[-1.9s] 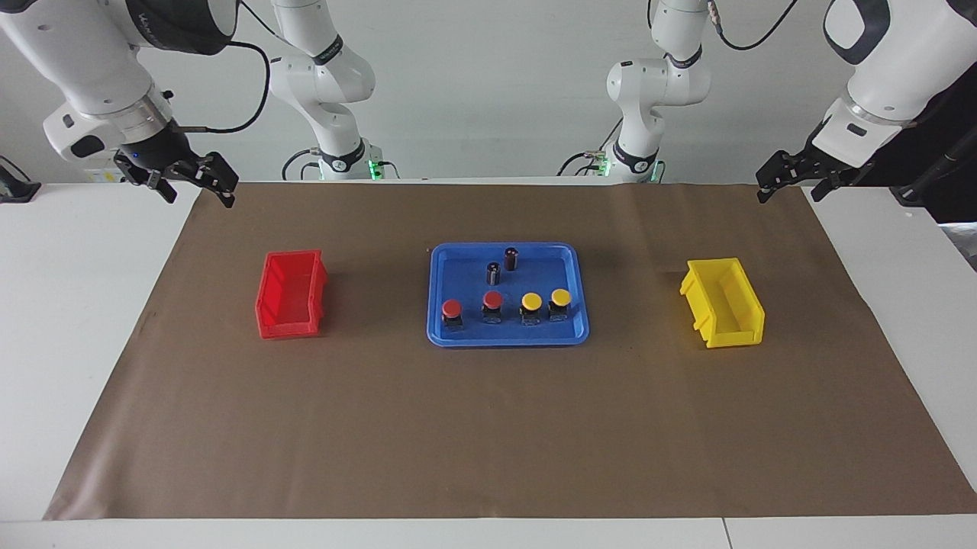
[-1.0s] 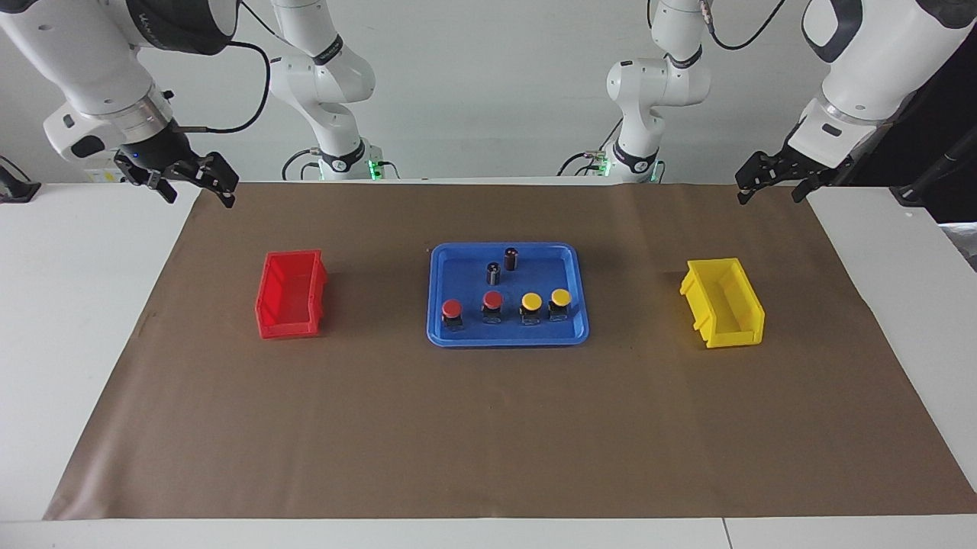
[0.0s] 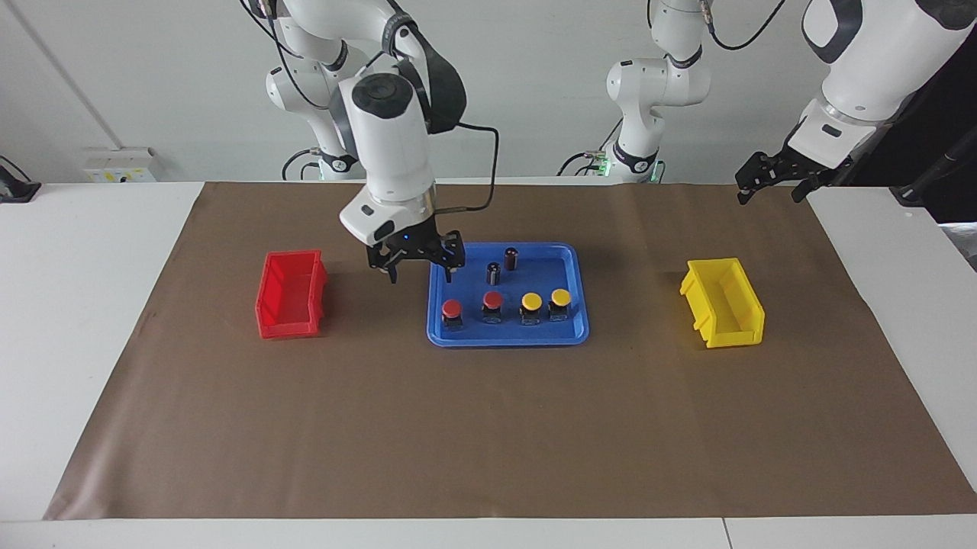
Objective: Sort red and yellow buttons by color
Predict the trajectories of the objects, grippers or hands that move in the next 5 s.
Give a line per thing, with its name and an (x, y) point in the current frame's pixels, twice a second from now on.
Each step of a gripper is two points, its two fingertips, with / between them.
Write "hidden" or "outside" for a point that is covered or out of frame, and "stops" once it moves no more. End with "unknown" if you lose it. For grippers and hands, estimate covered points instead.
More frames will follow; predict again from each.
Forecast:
red push button: (452, 314) (452, 314) (452, 314) (452, 314) (445, 313) (392, 296) (305, 284) (283, 277) (290, 274) stops
yellow push button: (560, 303) (560, 303) (560, 303) (560, 303) (560, 303) (560, 303) (560, 303) (560, 302) (622, 281) (722, 280) (726, 286)
robot's left gripper: (745, 199)/(796, 197) (745, 199)/(796, 197) (722, 206)/(771, 203) (619, 237)/(664, 233) (557, 271)/(598, 267) (551, 295)/(588, 291) (550, 300)/(581, 296) (548, 302)/(565, 299) (592, 271)/(611, 268) (715, 274)/(734, 273) (716, 281)/(733, 280)
robot's right gripper: (395, 280)/(445, 280) (423, 307)/(466, 306) (430, 315)/(466, 313) (435, 316)/(464, 314) (442, 316)/(461, 314) (369, 290)/(392, 287) (265, 275)/(285, 273) (268, 275)/(288, 272) (278, 277)/(297, 275) (282, 273)/(302, 271) (274, 272)/(300, 267)

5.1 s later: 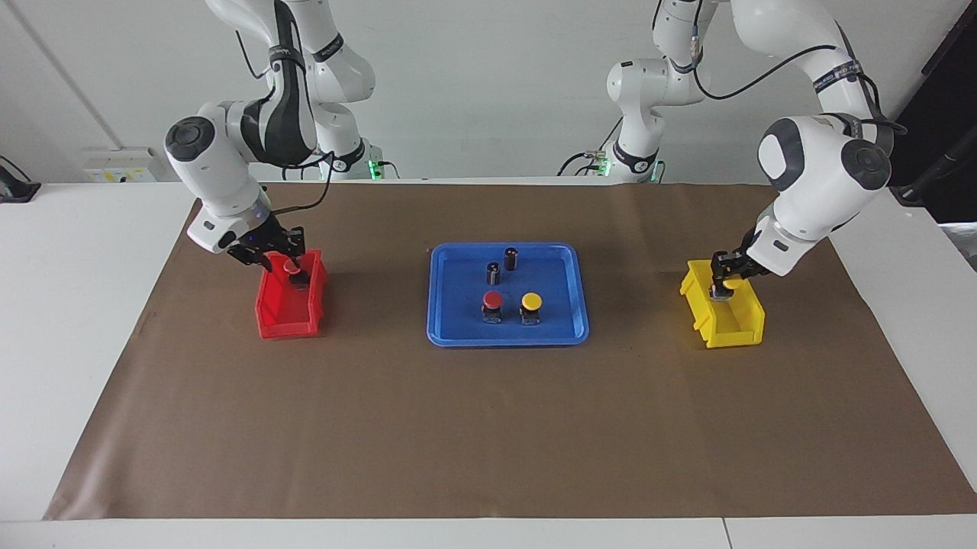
red push button: (492, 307) (492, 307) (492, 307) (492, 307) (492, 307) (492, 307) (492, 307) (482, 305) (406, 300) (297, 299) (288, 300)
robot's left gripper: (718, 282)/(736, 281) (721, 285)/(738, 284) (712, 286)/(728, 285) (708, 285)/(724, 284) (709, 285)/(725, 284) (708, 286)/(728, 285) (713, 285)/(735, 284) (706, 269)/(741, 265) (552, 268)/(591, 258) (517, 299)/(553, 288) (516, 305)/(547, 297)
robot's right gripper: (271, 270)/(297, 265) (321, 271)/(352, 267) (456, 279)/(488, 276) (480, 307)/(511, 305) (478, 313)/(509, 311) (477, 312)/(506, 310) (477, 311)/(503, 310) (484, 312)/(501, 311) (391, 301)/(411, 299) (262, 311)/(282, 309) (274, 306)/(293, 304)

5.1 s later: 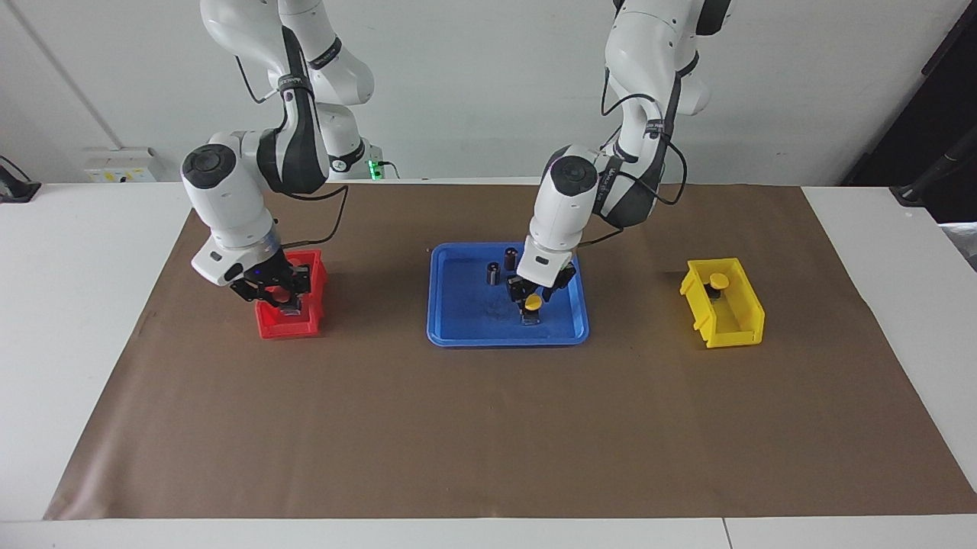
yellow push button: (531, 308) (557, 298) (602, 280) (712, 286) (747, 300) (735, 304) (730, 308) stops
robot's left gripper: (520, 307)/(544, 300) (523, 309)/(540, 304) (588, 279)/(608, 275) (725, 280)/(746, 279) (743, 294)/(762, 291) (728, 302)/(745, 298) (723, 307)/(739, 303) (721, 309)/(738, 305) (721, 309)/(738, 305) (721, 310)/(742, 305) (731, 304)/(759, 297)
robot's right gripper: (275, 306)/(294, 303) (281, 308)/(300, 306) (280, 308)/(300, 305) (273, 307)/(302, 303) (241, 284)/(288, 278) (206, 232)/(262, 227) (185, 216)/(243, 213) (177, 210)/(234, 209) (168, 208)/(225, 209) stops

